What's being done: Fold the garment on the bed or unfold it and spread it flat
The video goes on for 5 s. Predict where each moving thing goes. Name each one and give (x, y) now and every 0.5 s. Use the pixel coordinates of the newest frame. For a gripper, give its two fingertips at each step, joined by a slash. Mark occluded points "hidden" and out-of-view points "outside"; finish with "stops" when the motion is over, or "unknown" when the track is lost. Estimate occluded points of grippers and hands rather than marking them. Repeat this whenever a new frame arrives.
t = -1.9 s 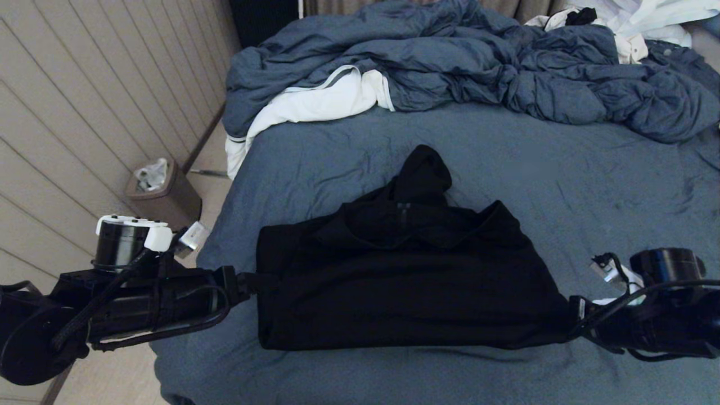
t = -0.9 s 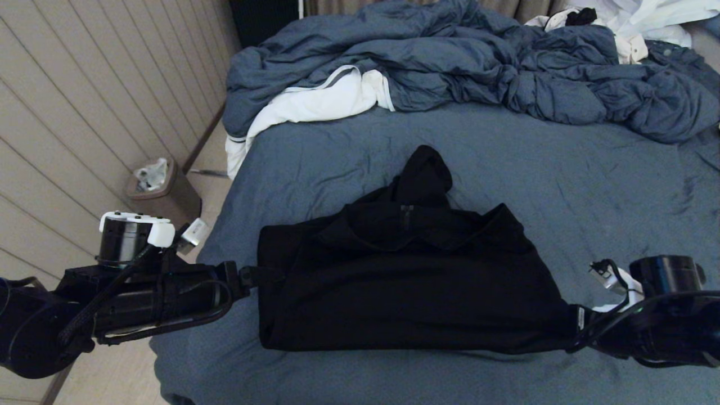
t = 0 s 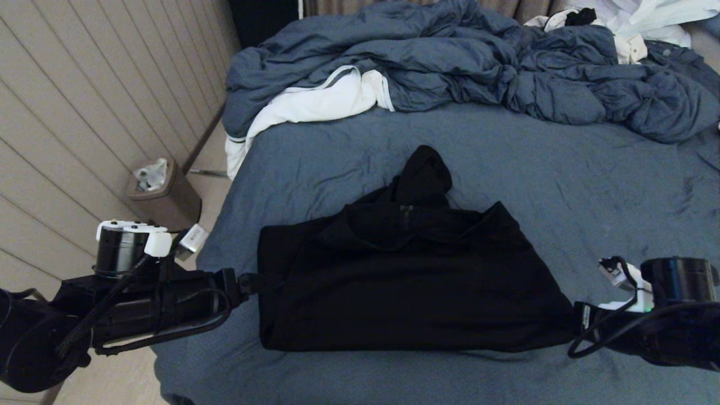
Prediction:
robot's left gripper: (247, 298)/(284, 279) (246, 304)/(283, 286) (234, 281)/(271, 262) (263, 259)/(305, 239) (312, 276)/(362, 268) (315, 284)/(365, 281) (312, 294)/(362, 292) (313, 298)/(365, 297) (312, 298)/(364, 298) (312, 297)/(364, 296) (308, 292)/(359, 291)
robot's right gripper: (548, 325)/(562, 330) (542, 324)/(576, 334) (571, 285)/(594, 294) (533, 238)/(535, 238) (449, 267)/(450, 267) (424, 267)/(425, 267) (414, 267)/(415, 267) (398, 253)/(400, 253) (384, 234)/(386, 234) (369, 200)/(370, 200) (375, 190)/(377, 190)

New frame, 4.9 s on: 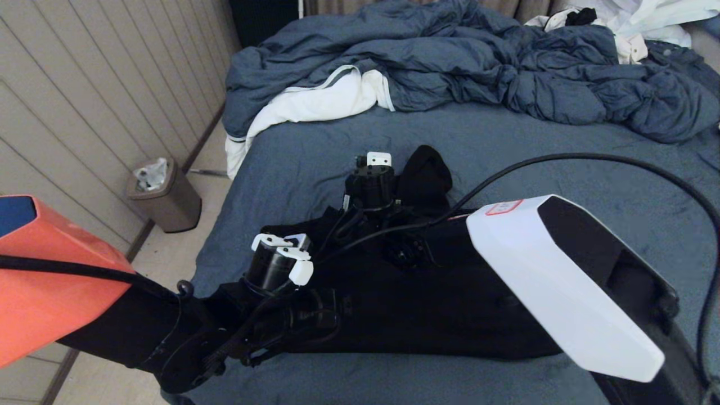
robot's left gripper: (311, 297)/(362, 296) (300, 276)/(349, 270) (307, 296)/(357, 294) (310, 307)/(361, 309) (312, 311)/(364, 315) (312, 310)/(364, 314) (312, 309)/(364, 313) (311, 293)/(364, 294) (308, 288)/(361, 288) (309, 290)/(361, 291) (297, 278)/(347, 274)
robot's right gripper: (368, 193)/(369, 193) (429, 211)/(430, 211) (416, 229)/(418, 229) (354, 240)/(355, 240) (338, 238)/(340, 238) (342, 212)/(344, 212) (358, 195)/(359, 195) (398, 224)/(399, 224) (405, 254)/(407, 254) (406, 260)/(407, 260) (441, 207)/(442, 207)

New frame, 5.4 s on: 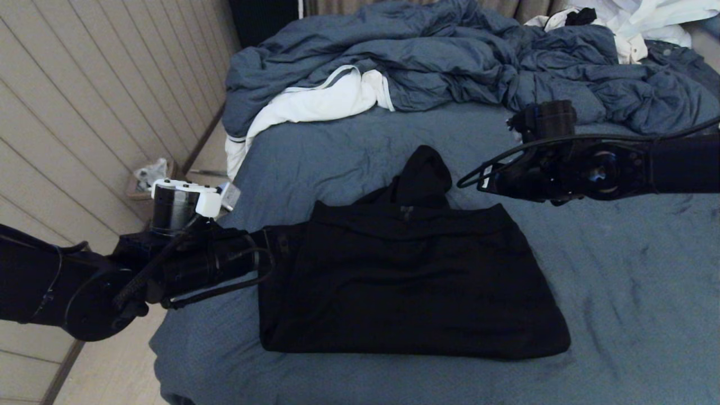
robot's left gripper: (263, 252)/(309, 239) (262, 254)/(306, 240) (274, 270)/(316, 253) (280, 280)/(322, 264) (294, 284)/(332, 271) (292, 284)/(329, 271) (292, 288)/(330, 275) (292, 291)/(330, 278) stops
robot's right gripper: (491, 187)/(492, 187) (494, 175)/(496, 175) (491, 184)/(492, 184) (475, 178)/(477, 178) (468, 168)/(469, 168) (458, 170)/(459, 169) (437, 172)/(462, 171) (430, 160)/(465, 160) (425, 172)/(463, 172) (428, 181)/(466, 180) (428, 185)/(463, 183)

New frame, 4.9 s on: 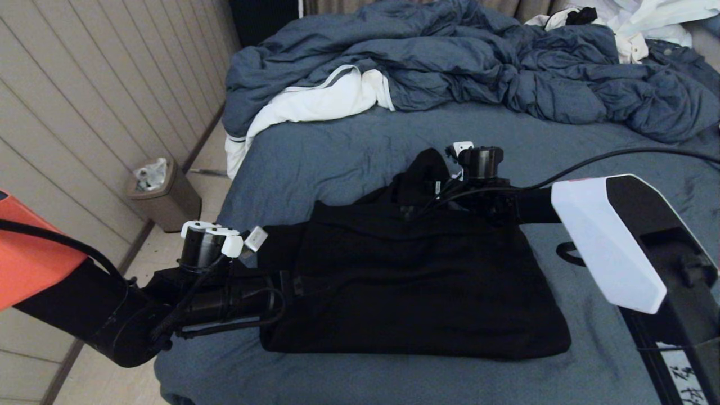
robot's left gripper: (293, 295)/(331, 284) (293, 296)/(331, 285) (294, 294)/(332, 283) (296, 295)/(333, 284) (297, 297)/(335, 286) (299, 298)/(337, 288) (301, 301)/(339, 292) stops
robot's right gripper: (427, 185)/(464, 183) (434, 184)/(455, 183) (433, 163)/(467, 164) (429, 154)/(469, 154) (425, 177)/(464, 177) (427, 187)/(461, 186) (425, 181)/(462, 180) stops

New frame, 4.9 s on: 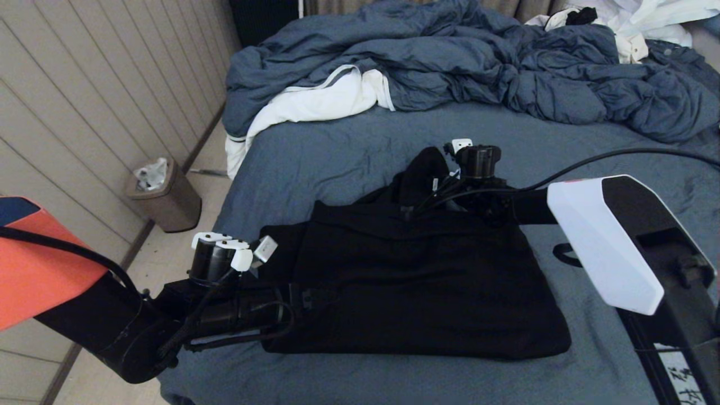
robot's right gripper: (427, 180)/(460, 179) (426, 180)/(463, 179) (429, 185)/(458, 183) (442, 185)/(444, 185) (443, 179)/(445, 179) (445, 161)/(447, 161) (442, 172)/(445, 172) (432, 214)/(435, 213) (429, 241)/(432, 240) (443, 233)/(446, 232) (447, 229)/(450, 228)

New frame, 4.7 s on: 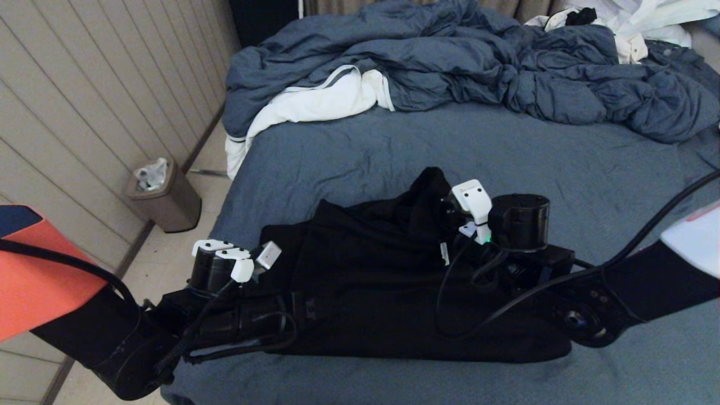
robot's right gripper: (446, 230)/(448, 229) (443, 242)/(446, 241) (427, 255)/(453, 243) (427, 228)/(469, 212) (428, 184)/(480, 169) (417, 157)/(464, 147) (424, 167)/(467, 160) (426, 174)/(461, 170) (428, 176)/(466, 173) (428, 180)/(468, 179) (434, 178)/(462, 178)

